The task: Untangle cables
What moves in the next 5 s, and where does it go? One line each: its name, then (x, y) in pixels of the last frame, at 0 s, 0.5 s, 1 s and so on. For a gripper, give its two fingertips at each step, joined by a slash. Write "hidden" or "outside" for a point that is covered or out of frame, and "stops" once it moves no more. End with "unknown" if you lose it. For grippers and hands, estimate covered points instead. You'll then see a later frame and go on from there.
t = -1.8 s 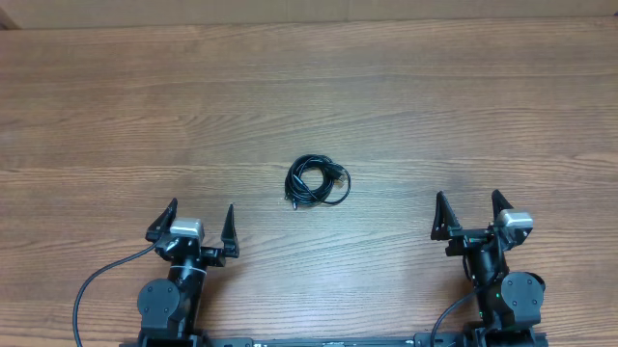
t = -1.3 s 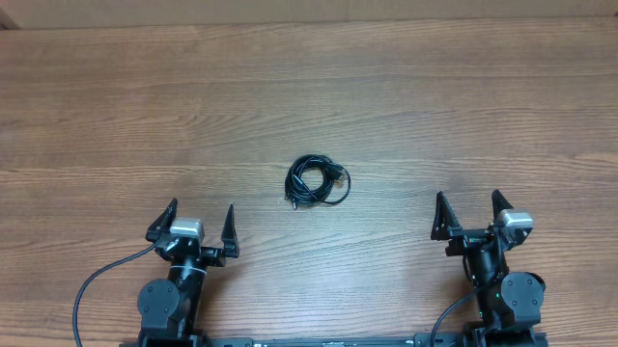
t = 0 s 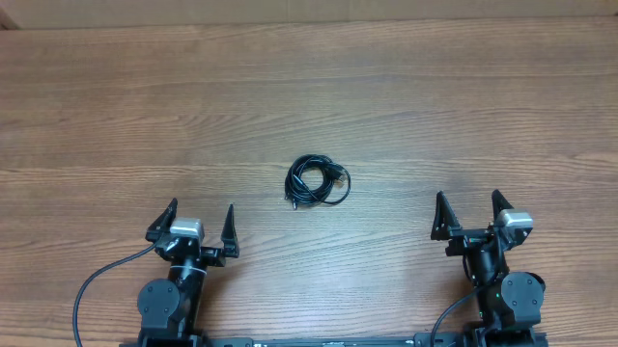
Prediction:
robot's left gripper: (180, 200)/(231, 206) (180, 200)/(231, 206) (180, 201)/(231, 207) (170, 207)/(223, 208) (166, 205)/(220, 201) (187, 182)/(238, 182) (220, 146)/(264, 146) (265, 143)/(307, 149) (269, 145)/(311, 151) (276, 147)/(313, 152) (292, 163)/(303, 164)
robot's right gripper: (442, 195)/(492, 192) (442, 195)/(492, 192) (442, 195)/(492, 192) (450, 196)/(500, 197) (451, 192)/(502, 197) (443, 184)/(493, 190) (434, 186)/(482, 189) stops

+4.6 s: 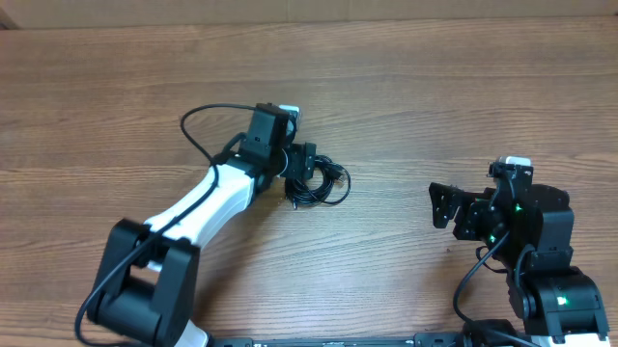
tangled black cables: (315, 180) (318, 180) (325, 138) (333, 143) (344, 159) (358, 159) (361, 171) (359, 173) (355, 165) stops
robot's left gripper: (278, 150)/(313, 156) (298, 164)/(300, 165) (310, 116)/(311, 116) (340, 115)/(340, 115) (360, 122)/(360, 122) (368, 120)/(368, 120) (339, 136)/(339, 136) (290, 154)/(324, 159) (310, 150)/(337, 153) (335, 142)/(349, 144) (297, 120)/(297, 120)
robot's right gripper: (434, 187)/(482, 190) (434, 187)/(482, 190) (430, 186)/(477, 189) (403, 174)/(443, 169) (372, 183)/(404, 175) (351, 181)/(374, 174) (362, 179)/(362, 179) (365, 188)/(365, 188) (356, 172)/(356, 172) (350, 177)/(350, 177) (365, 181)/(381, 180)

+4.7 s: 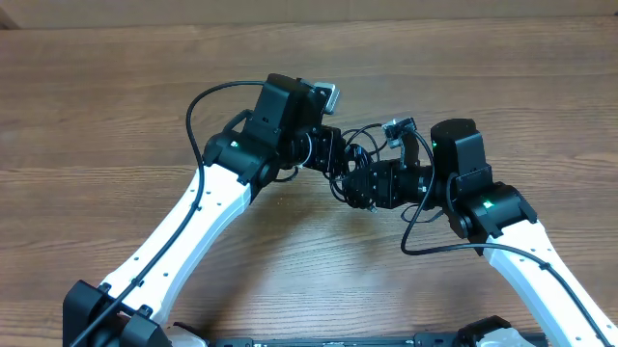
tangled black cables: (355, 168) (352, 168) (350, 169) (340, 187) (341, 189) (341, 189) (345, 183) (355, 162) (350, 172) (301, 140) (282, 134)
robot's left gripper: (343, 144)/(343, 144) (265, 109)/(265, 109) (300, 125)/(301, 125) (272, 136)/(302, 138) (307, 171)/(332, 171) (331, 197)/(350, 192) (335, 191)/(335, 191) (357, 157)/(357, 157) (326, 170)/(327, 169) (234, 128)/(234, 128) (209, 119)/(210, 119)
robot's right gripper: (350, 177)/(350, 177) (391, 183)/(394, 183) (377, 178)/(399, 178) (380, 187)/(399, 187) (381, 191)/(401, 191) (381, 191)/(401, 192) (379, 191)/(402, 192) (369, 186)/(387, 186) (425, 186)/(425, 186) (437, 176)/(452, 182) (437, 175)/(458, 184)

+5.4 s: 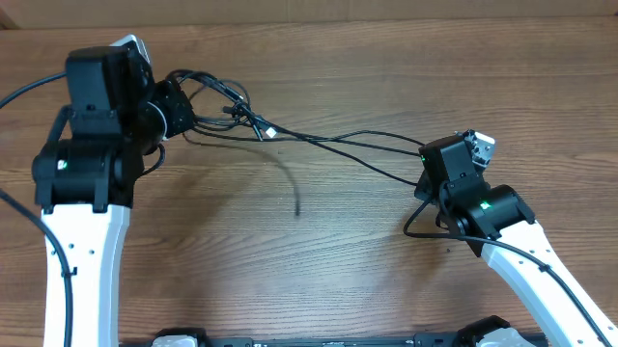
tangled black cables: (266, 129) (278, 127) (282, 121) (286, 166) (287, 187) (286, 189) (286, 189) (286, 190) (285, 194) (285, 187) (288, 173)
robot's left gripper: (180, 97)/(180, 96) (194, 89)/(195, 89) (225, 88)/(225, 88) (296, 128)/(303, 130) (278, 128)/(298, 134) (286, 157)/(301, 160) (289, 189)/(299, 190) (297, 189)/(309, 191) (295, 192)/(302, 193) (294, 197)/(294, 197) (333, 136)/(333, 137)
robot's right gripper: (435, 175)/(455, 184) (459, 181)/(482, 195) (416, 161)/(461, 176) (382, 176)/(421, 173) (389, 178)/(431, 175) (391, 180)/(433, 178) (391, 180)/(433, 178) (391, 180)/(433, 178) (391, 181)/(433, 179) (392, 181)/(433, 179) (373, 165)/(407, 157)

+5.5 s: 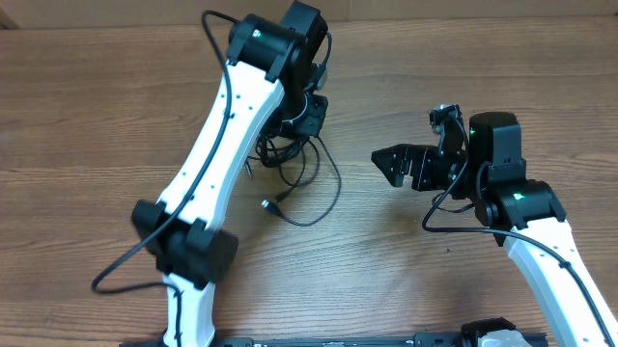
tangled black cables: (291, 159) (295, 200) (330, 200) (360, 185) (388, 174) (375, 179) (359, 186) (354, 190) (354, 191) (328, 139) (330, 110)
robot's left gripper: (303, 138)/(304, 138) (321, 201)/(321, 201) (344, 197)/(344, 197) (370, 189)/(370, 189) (329, 170)/(329, 170) (289, 133)/(290, 133) (297, 134)/(311, 138) (327, 141)/(349, 154) (342, 144)/(342, 145) (308, 85)/(308, 85) (338, 49)/(338, 49)
robot's right gripper: (377, 157)/(413, 157) (379, 165)/(417, 165) (361, 174)/(385, 154) (363, 144)/(377, 129) (393, 152)/(393, 152) (396, 142)/(396, 142) (370, 151)/(370, 151) (369, 152)/(369, 152) (369, 152)/(369, 152) (409, 156)/(421, 158) (370, 161)/(391, 154)

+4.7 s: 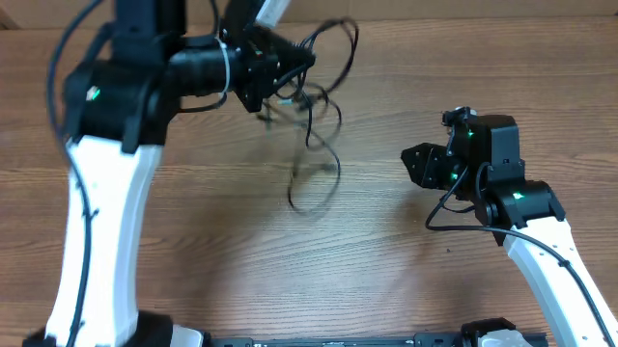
tangled black cables: (311, 104) (343, 114) (369, 115) (355, 112) (301, 123) (239, 118) (293, 118) (346, 119) (368, 125) (342, 139) (316, 153)
robot's left gripper: (316, 55)/(316, 55) (349, 50)/(349, 50) (356, 41)/(356, 42) (349, 36)/(349, 36) (232, 28)/(232, 28) (296, 28)/(296, 29) (352, 21)/(353, 21) (356, 28)/(356, 28) (239, 45)/(239, 45) (142, 56)/(142, 56) (135, 59)/(136, 59)
robot's right gripper: (401, 155)/(419, 157) (366, 161)/(387, 152) (384, 144)/(409, 139) (423, 123)/(438, 127) (476, 139)/(476, 139) (392, 135)/(409, 136) (354, 157)/(375, 148) (415, 136)/(415, 136) (457, 151)/(457, 151) (542, 117)/(542, 117) (601, 105)/(601, 105)

